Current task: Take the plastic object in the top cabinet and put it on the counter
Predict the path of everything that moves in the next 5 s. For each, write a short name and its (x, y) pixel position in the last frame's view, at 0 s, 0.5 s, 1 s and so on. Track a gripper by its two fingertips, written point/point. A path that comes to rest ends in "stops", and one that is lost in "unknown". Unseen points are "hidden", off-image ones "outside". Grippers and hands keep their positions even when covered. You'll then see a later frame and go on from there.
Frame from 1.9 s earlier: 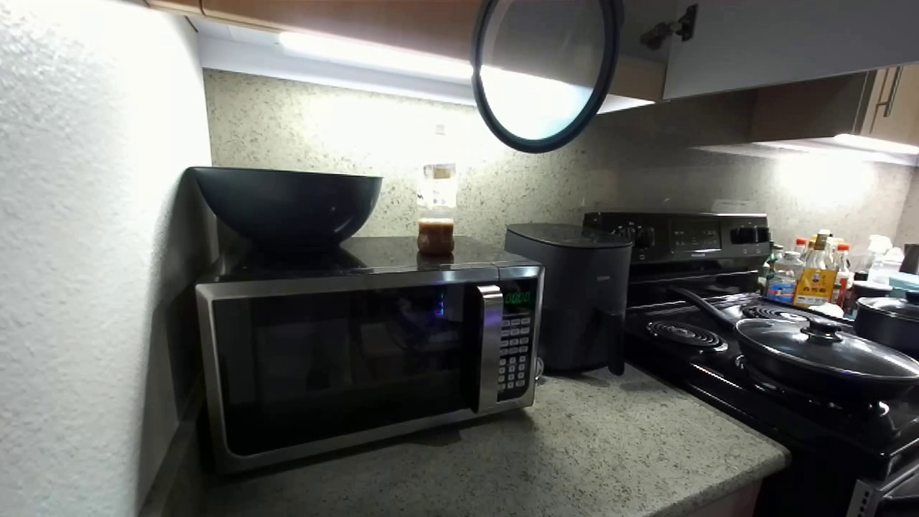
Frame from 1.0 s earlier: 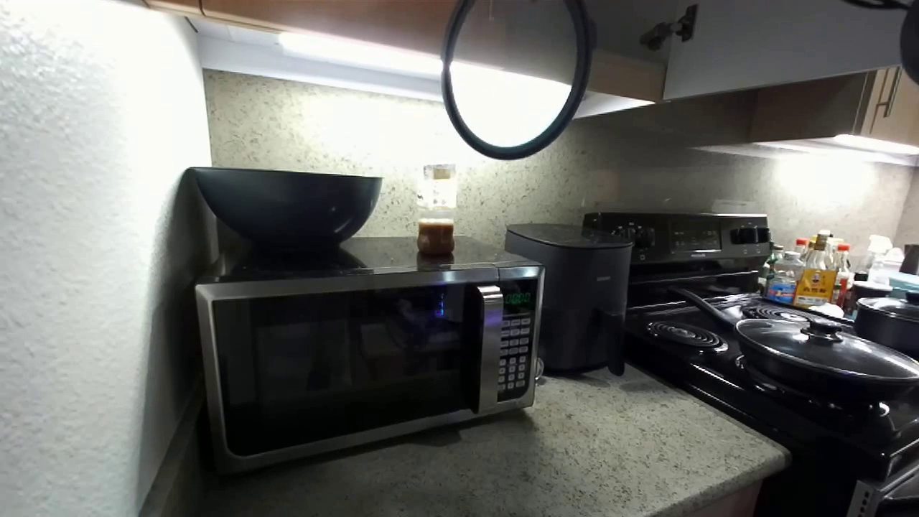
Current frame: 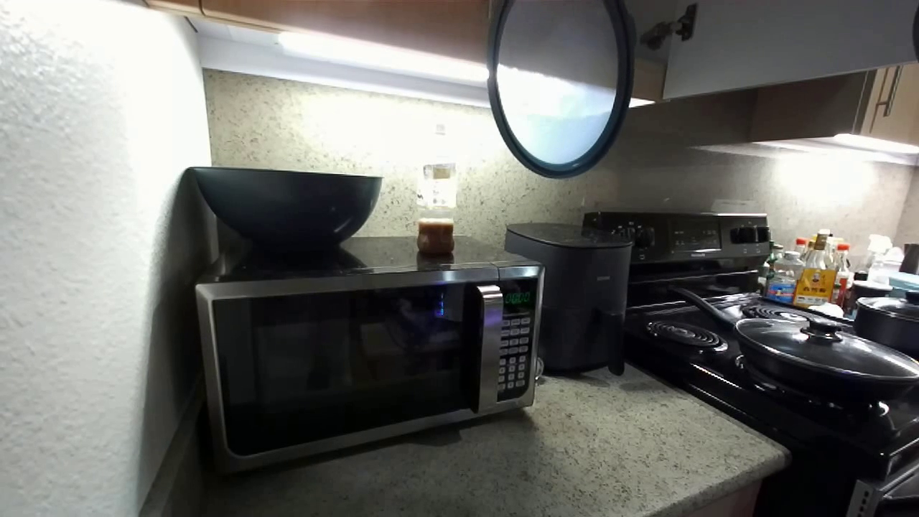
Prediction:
round clear plastic lid with teal rim: (561, 72) (547, 113) (531, 149) (554, 170) (576, 187) (590, 182) (603, 170) (613, 113) (623, 56) (622, 44) (617, 58)
gripper: outside (544, 70)/(542, 71) (537, 92)/(535, 92) (556, 129)/(554, 130) (563, 144)/(561, 144) (571, 145)/(569, 145) (579, 141)/(577, 141) (586, 136)/(584, 136) (603, 9)/(600, 9) outside outside

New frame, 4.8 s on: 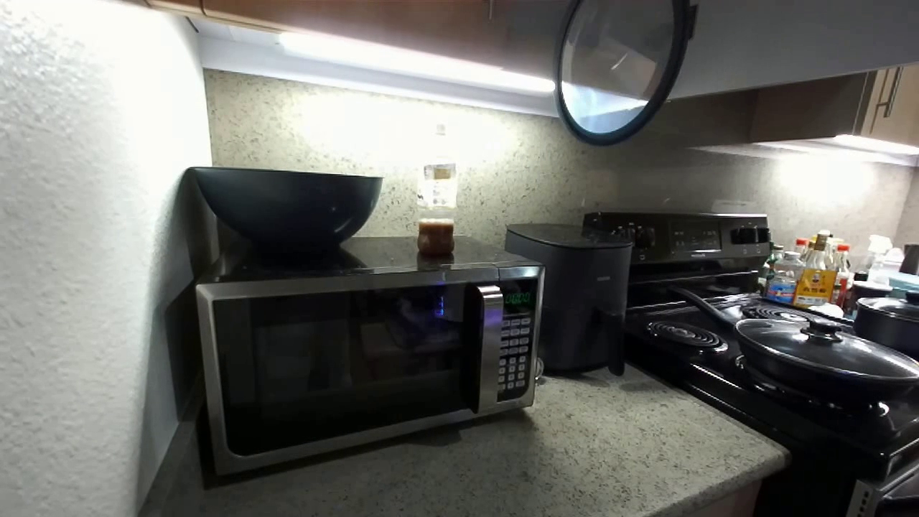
round clear plastic lid with teal rim: (622, 50) (606, 61) (584, 63) (546, 88) (474, 157) (457, 189) (443, 195) (392, 192) (388, 218) (398, 251) (408, 284)
gripper: outside outside outside (500, 19)/(497, 20) (426, 115)/(423, 115) (425, 144)/(423, 143) (416, 144)/(413, 144) (372, 122)/(368, 122) (367, 137)/(362, 137) (391, 189)/(387, 190) (386, 216)/(383, 217)

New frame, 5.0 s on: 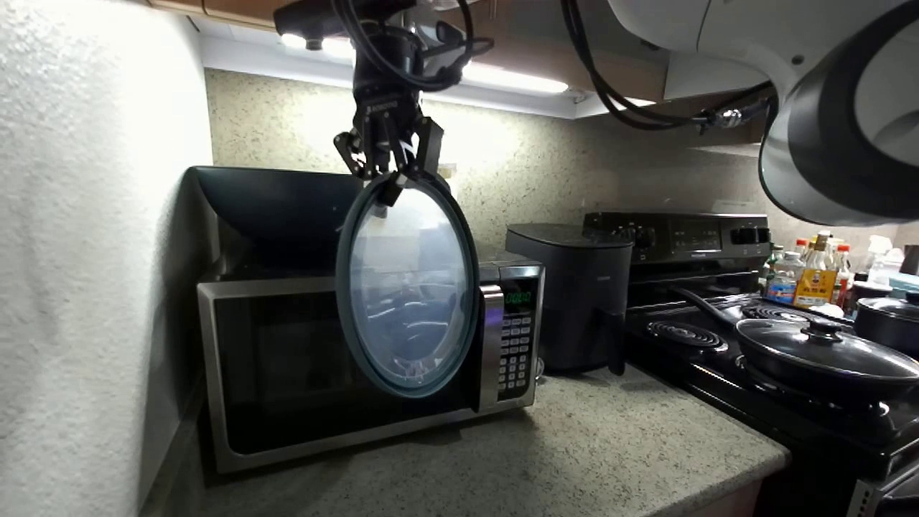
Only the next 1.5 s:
round clear plastic lid with teal rim: (408, 284) (398, 358) (386, 476) (391, 513)
gripper: (386, 216)/(383, 217) (390, 246)/(376, 247) (412, 241)/(369, 246) (428, 229)/(369, 237)

